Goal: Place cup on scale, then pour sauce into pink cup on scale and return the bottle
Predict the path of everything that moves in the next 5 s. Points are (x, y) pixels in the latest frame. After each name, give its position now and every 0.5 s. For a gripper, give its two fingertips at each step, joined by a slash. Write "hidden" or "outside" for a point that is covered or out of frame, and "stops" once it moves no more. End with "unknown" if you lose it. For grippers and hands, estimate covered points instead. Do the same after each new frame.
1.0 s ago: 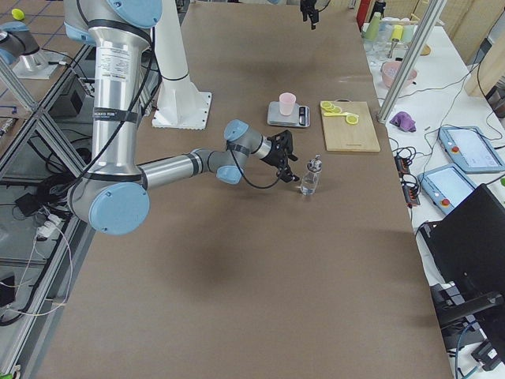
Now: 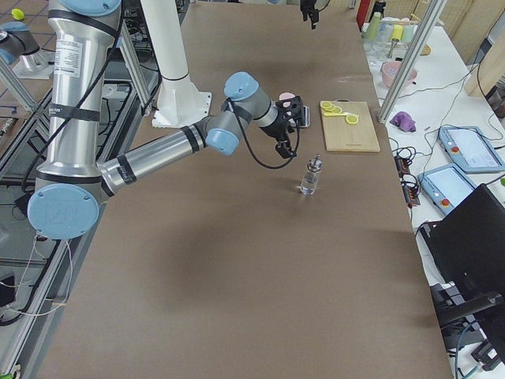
robot's left gripper: (304, 23)/(312, 30) (306, 22)/(313, 29) (318, 1)/(322, 10) outside outside outside stops
robot's right gripper: (293, 134)/(294, 156) (313, 152)/(318, 172) (308, 194)/(314, 220) (293, 227)/(294, 255) (284, 235)/(283, 262) (273, 241)/(271, 269) (271, 240)/(269, 268) (270, 232)/(267, 260) (264, 232)/(261, 260) stops

